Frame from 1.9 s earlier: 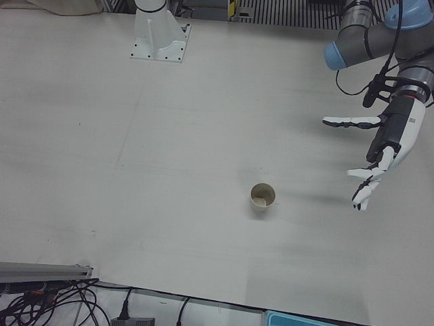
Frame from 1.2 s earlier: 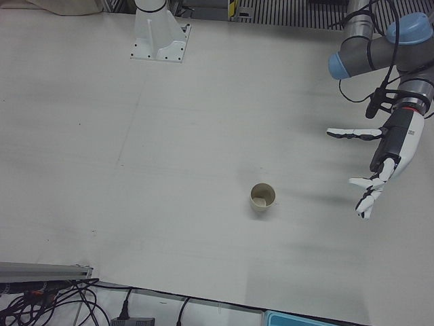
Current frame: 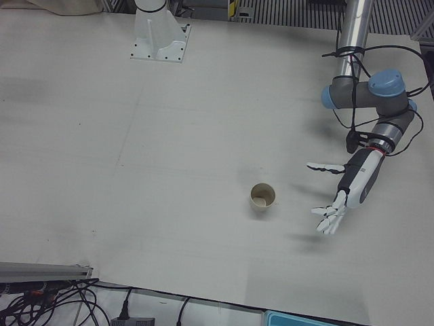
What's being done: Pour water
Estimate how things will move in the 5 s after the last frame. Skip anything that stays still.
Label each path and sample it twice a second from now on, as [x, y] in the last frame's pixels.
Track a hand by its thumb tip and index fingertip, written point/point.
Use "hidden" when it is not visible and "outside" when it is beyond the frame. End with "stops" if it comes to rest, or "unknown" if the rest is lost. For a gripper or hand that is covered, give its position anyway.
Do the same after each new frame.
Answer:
beige cup: [262, 197] [262, 197] [262, 197] [262, 197] [262, 196] [259, 191] [253, 190] [247, 190] [240, 190] [243, 188] [250, 186]
right robot hand: [307, 165]/[311, 211] [283, 166]/[286, 213] [270, 169]/[272, 216] [264, 173]/[264, 219] [257, 176]/[258, 217] [249, 174]/[253, 205] [242, 175]/[246, 201] [235, 177]/[239, 202] [228, 179]/[232, 202] [229, 179]/[235, 201] [235, 179]/[242, 200]

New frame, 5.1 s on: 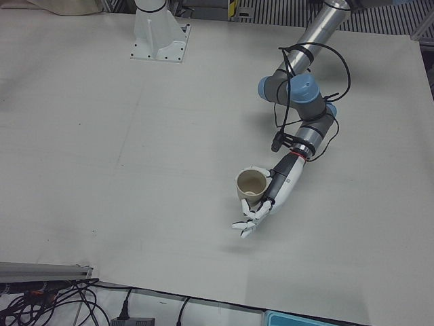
beige cup: [252, 186] [257, 186] [260, 185] [261, 184] [262, 183] [264, 180] [265, 177] [267, 176] [269, 175] [271, 175] [256, 172]
right robot hand: [236, 179]/[243, 200] [241, 179]/[249, 200] [243, 179]/[251, 199] [244, 178]/[253, 198] [245, 177]/[254, 196] [246, 174]/[256, 193] [247, 171]/[257, 190] [249, 169]/[259, 188] [251, 169]/[261, 187] [253, 169]/[263, 187] [239, 166]/[247, 184]

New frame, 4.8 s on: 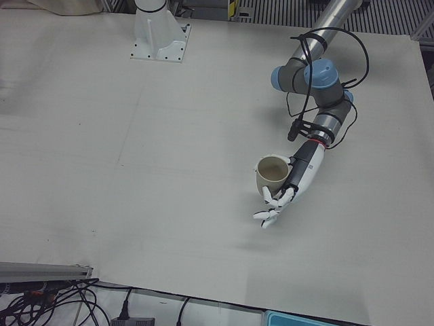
beige cup: [273, 175] [239, 170] [206, 166] [173, 162] [145, 150] [117, 139] [88, 131] [98, 140] [110, 150] [144, 159] [205, 166]
right robot hand: [254, 168]/[264, 187] [225, 163]/[230, 182] [195, 157]/[196, 176] [165, 152]/[162, 171] [138, 141]/[133, 160] [112, 131]/[105, 148] [85, 123]/[75, 141] [94, 132]/[86, 151] [105, 140]/[98, 161] [136, 148]/[131, 170] [195, 156]/[195, 177]

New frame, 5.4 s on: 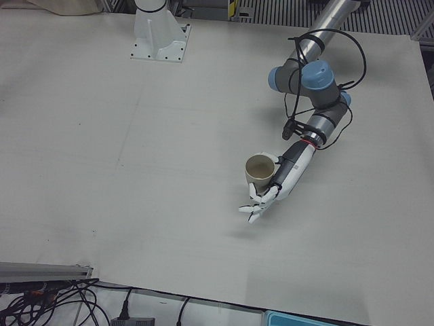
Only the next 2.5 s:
beige cup: [260, 172] [268, 175] [276, 179] [282, 182] [286, 184] [290, 187]
right robot hand: [248, 162]/[251, 183] [255, 166]/[259, 187] [263, 169]/[268, 191] [269, 169]/[274, 196] [273, 165]/[276, 204] [276, 162]/[278, 211]

